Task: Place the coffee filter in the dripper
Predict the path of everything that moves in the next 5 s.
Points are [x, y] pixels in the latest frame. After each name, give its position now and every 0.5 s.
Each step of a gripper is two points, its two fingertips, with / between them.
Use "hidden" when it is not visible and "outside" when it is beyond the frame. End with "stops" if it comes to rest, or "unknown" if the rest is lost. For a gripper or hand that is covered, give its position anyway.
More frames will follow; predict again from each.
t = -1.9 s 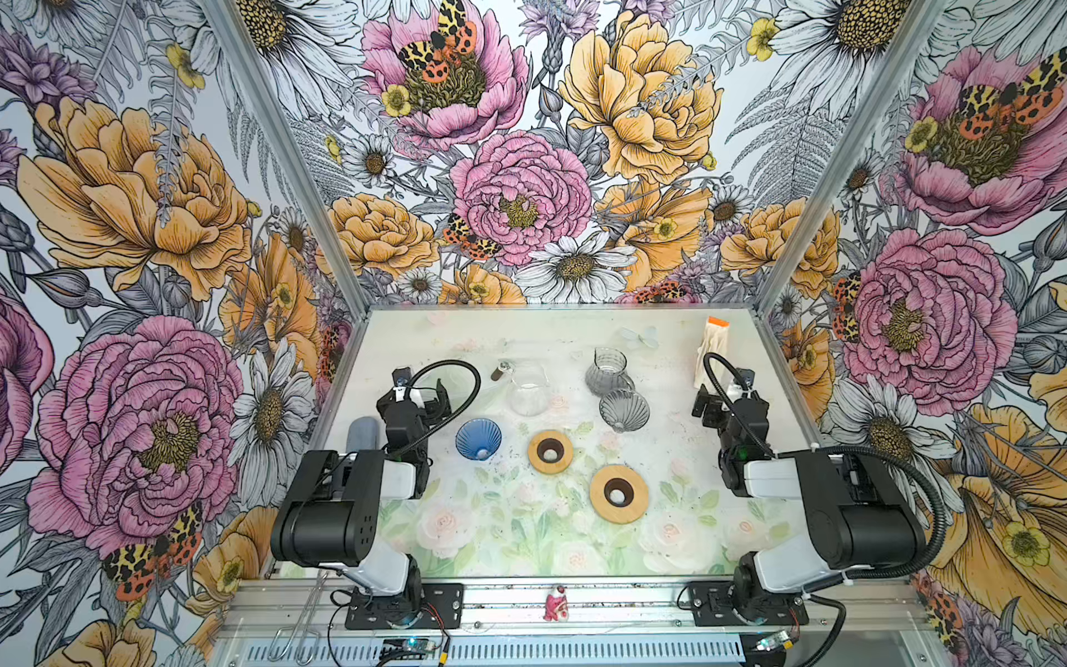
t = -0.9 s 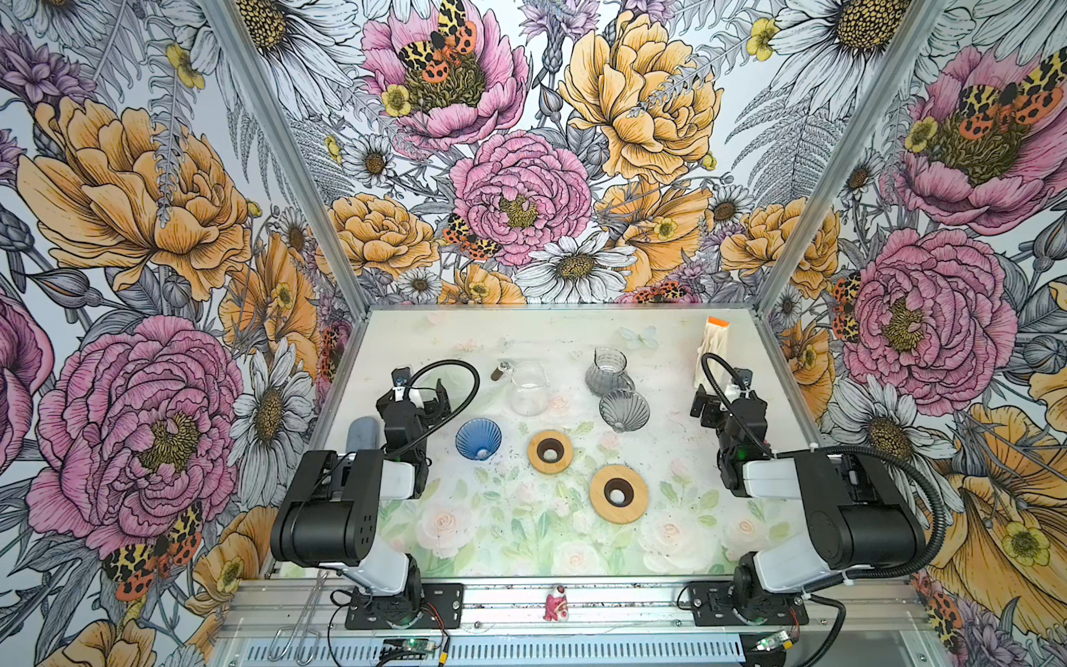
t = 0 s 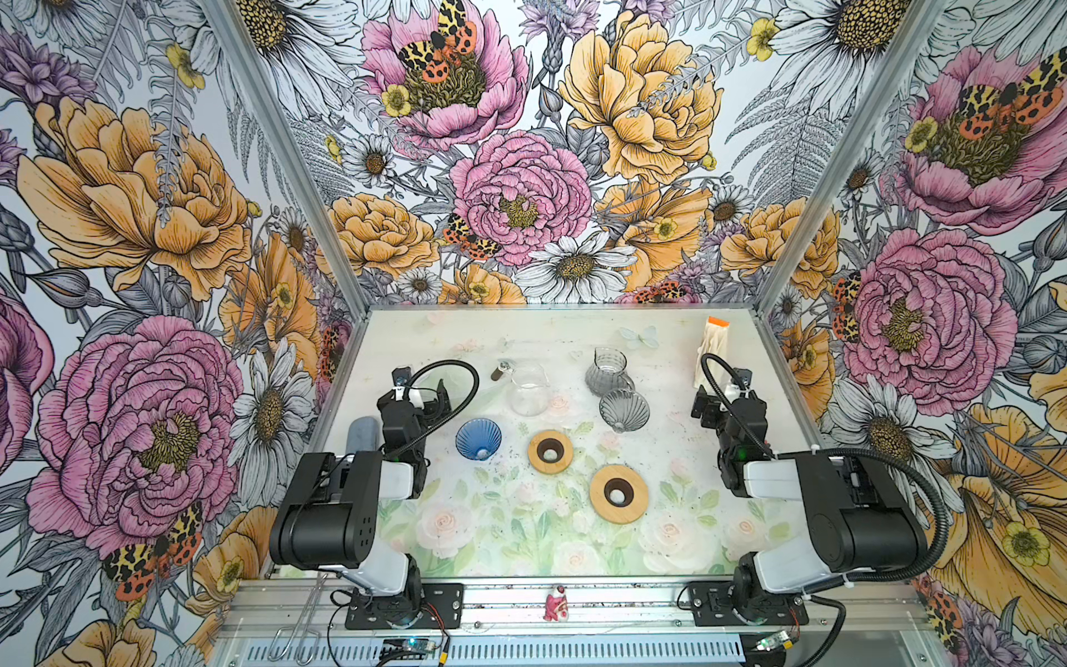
robot's left gripper: [399, 388]/[441, 383] [392, 354]/[438, 352] [404, 362]/[450, 365] [428, 376]/[471, 387] [445, 381]/[484, 396] stops
robot's right gripper: [702, 388]/[743, 394] [711, 365]/[756, 371] [702, 365]/[743, 371] [672, 411]/[705, 419] [646, 467]/[673, 479] [635, 484]/[657, 498] [624, 482]/[640, 493] [612, 484]/[625, 491] [619, 488]/[628, 493] [618, 485]/[624, 488] [619, 482]/[623, 484]

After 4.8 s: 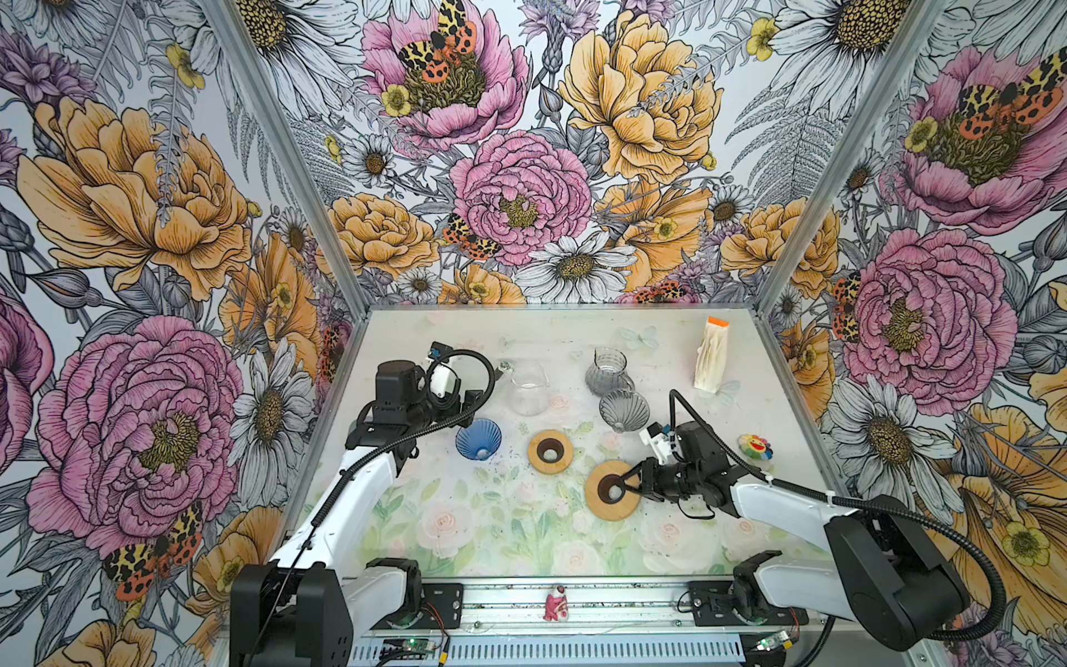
large wooden ring holder: [612, 490] [603, 454] [595, 417] [573, 381] [546, 361] [532, 362] [529, 364] [525, 366] stops
robot's left gripper: [442, 380]/[481, 394] [449, 371]/[488, 387] [450, 355]/[490, 369] [447, 358]/[488, 366] [438, 361]/[479, 365] [432, 364]/[473, 368] [431, 368]/[472, 371] [431, 369]/[472, 372] [431, 369]/[472, 372] [432, 370]/[472, 373] [430, 387]/[471, 386]
robot's right gripper: [618, 482]/[623, 485] [619, 470]/[623, 471] [607, 417]/[609, 418] [580, 368]/[583, 369] [552, 350]/[555, 351] [539, 357]/[542, 359] [536, 354]/[539, 356] [536, 354]/[539, 356] [538, 351]/[543, 355] [547, 348]/[553, 352] [552, 345]/[560, 349]

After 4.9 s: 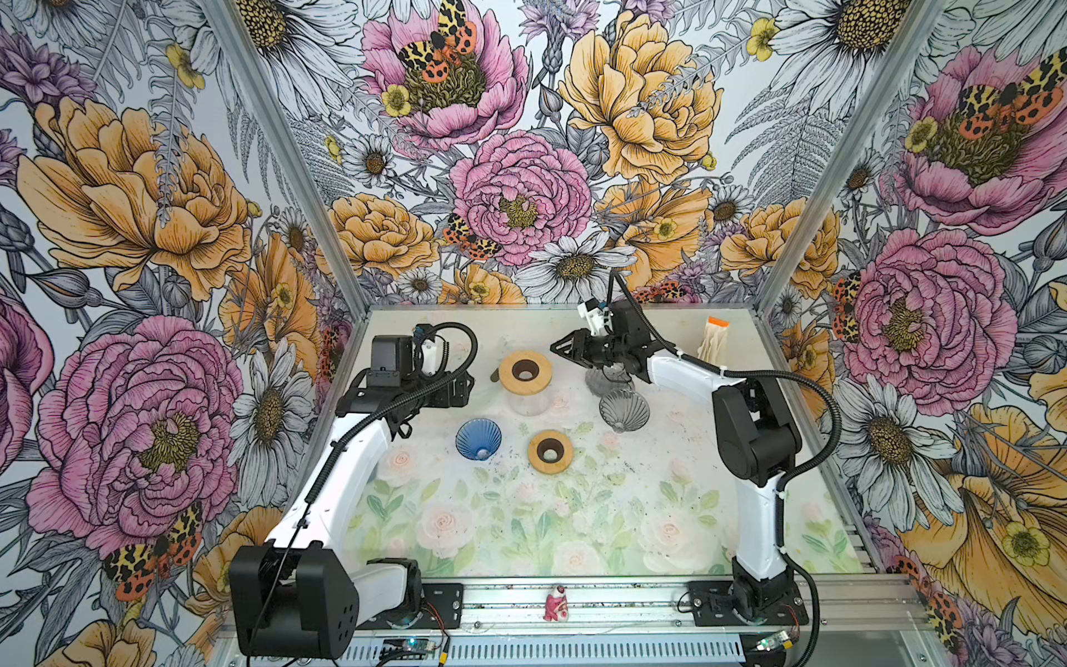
blue ribbed dripper: [478, 439] [478, 439] [478, 439] [478, 439] [478, 439] [478, 439] [478, 439] [479, 439] [481, 436] [483, 418] [489, 389]
robot's left gripper: [431, 381]/[472, 382] [423, 398]/[465, 391] [432, 425]/[472, 413] [437, 455]/[473, 441] [447, 451]/[475, 440] [457, 452]/[476, 444] [464, 448]/[476, 444] [466, 447]/[473, 445] [468, 446]/[472, 444] [469, 426]/[472, 425] [477, 394]/[479, 394]
robot's right gripper: [551, 347]/[558, 351] [558, 341]/[572, 343] [557, 370]/[585, 361] [547, 429]/[571, 404] [543, 458]/[565, 427] [543, 447]/[567, 416] [540, 439]/[565, 408] [540, 436]/[566, 406] [540, 435]/[566, 404] [548, 430]/[575, 400] [567, 425]/[595, 397]

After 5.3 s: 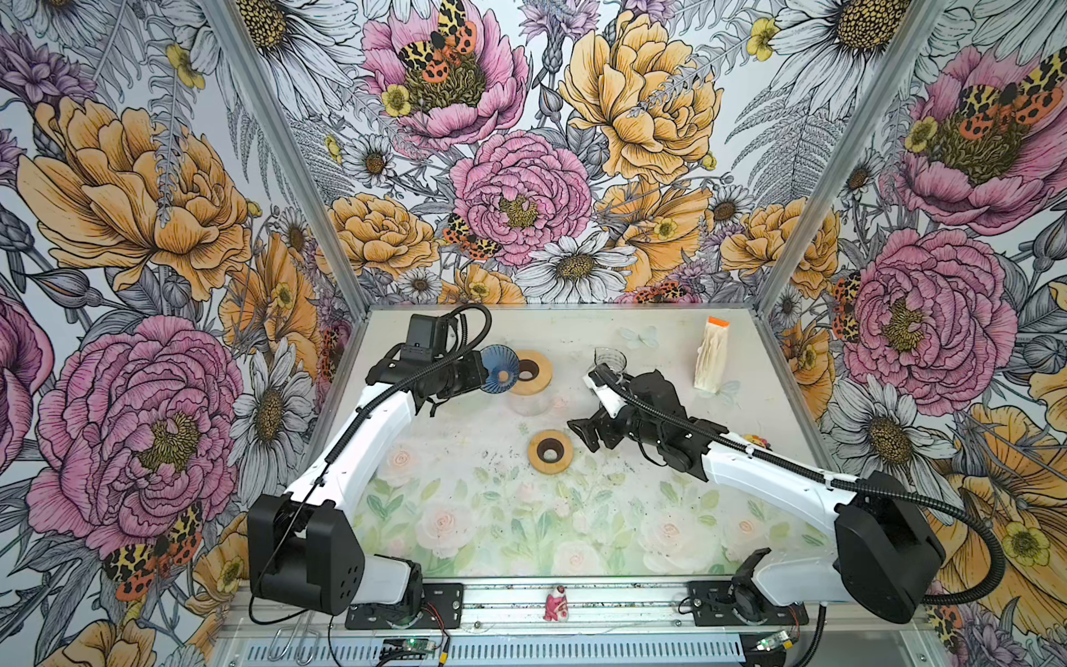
large wooden ring holder: [525, 372] [525, 372] [525, 372] [525, 372] [525, 372] [522, 377] [506, 386] [494, 397] stops
blue ribbed dripper: [495, 369] [513, 349] [520, 352] [522, 357] [522, 358] [519, 363] [505, 372] [494, 382] stops
clear glass carafe: [525, 389] [525, 389] [525, 389] [525, 389] [525, 389] [522, 392] [507, 401] [496, 411] stops
robot's left gripper: [485, 375]/[488, 374] [503, 353]/[505, 352] [510, 359]/[512, 358] [511, 363]/[513, 363] [511, 366]/[513, 365] [509, 369]/[511, 368] [496, 378]/[499, 377] [480, 390]/[483, 389] [478, 398]/[483, 397] [477, 381]/[485, 379] [473, 380]/[480, 379]
robot's right gripper: [570, 423]/[599, 396] [571, 418]/[601, 392] [575, 413]/[607, 389] [577, 412]/[609, 388] [578, 410]/[610, 386] [578, 410]/[611, 386] [577, 412]/[609, 389] [563, 406]/[592, 383] [538, 383]/[567, 363] [518, 373]/[545, 358] [506, 371]/[527, 362]

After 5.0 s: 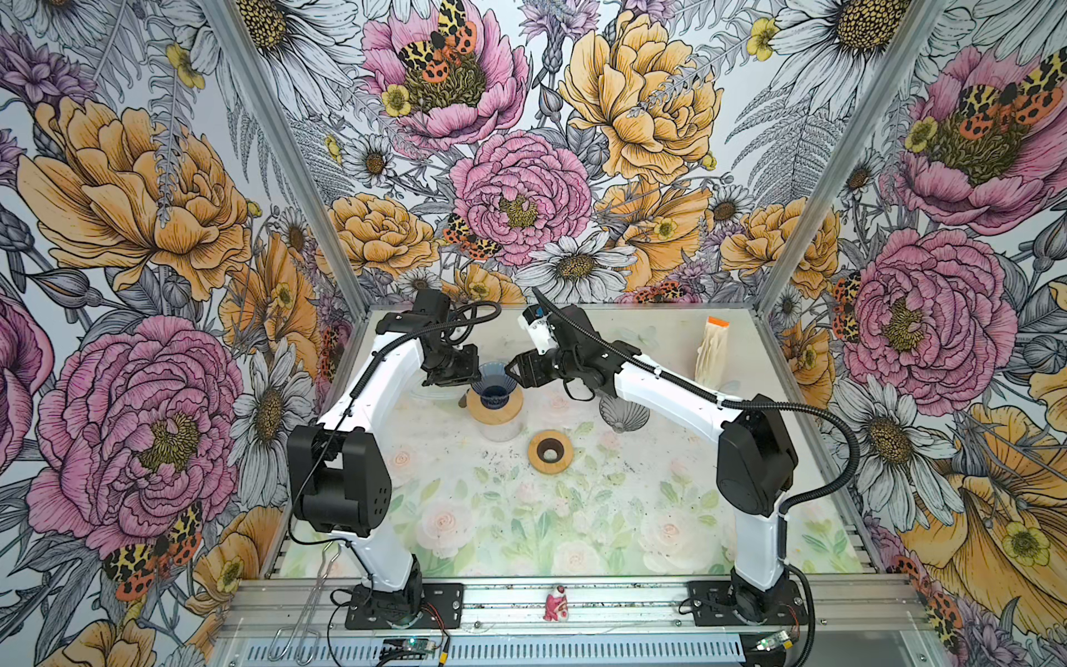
robot's right gripper: [506, 371]/[527, 362] [504, 373]/[518, 368] [506, 373]/[513, 371] stops

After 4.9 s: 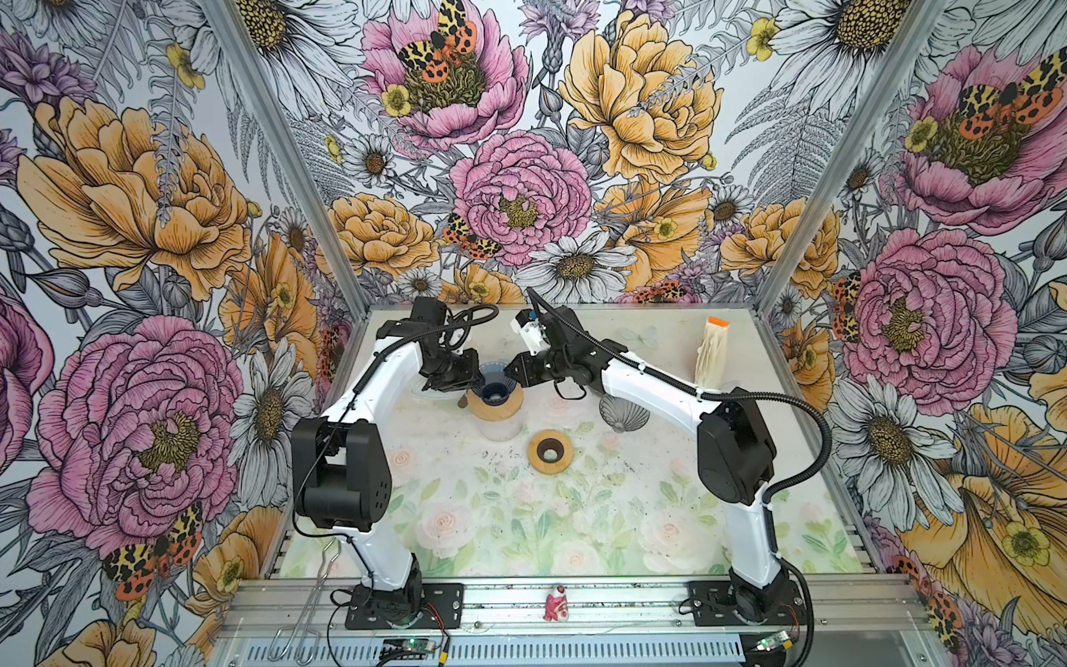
robot's left gripper: [480, 384]/[484, 383] [478, 372]/[487, 370] [472, 362]/[493, 357] [491, 332]/[521, 332] [519, 328]/[554, 335] [535, 334]/[570, 347] [546, 341]/[581, 355] stops
robot's right gripper: [505, 373]/[509, 372] [503, 374]/[512, 371] [503, 361]/[519, 355] [540, 336]/[557, 330] [623, 337]/[638, 335] [697, 349]/[709, 352] [700, 355]/[711, 358] [699, 348]/[708, 350] [699, 346]/[703, 347] [705, 347]/[706, 347] [710, 349]/[711, 349]

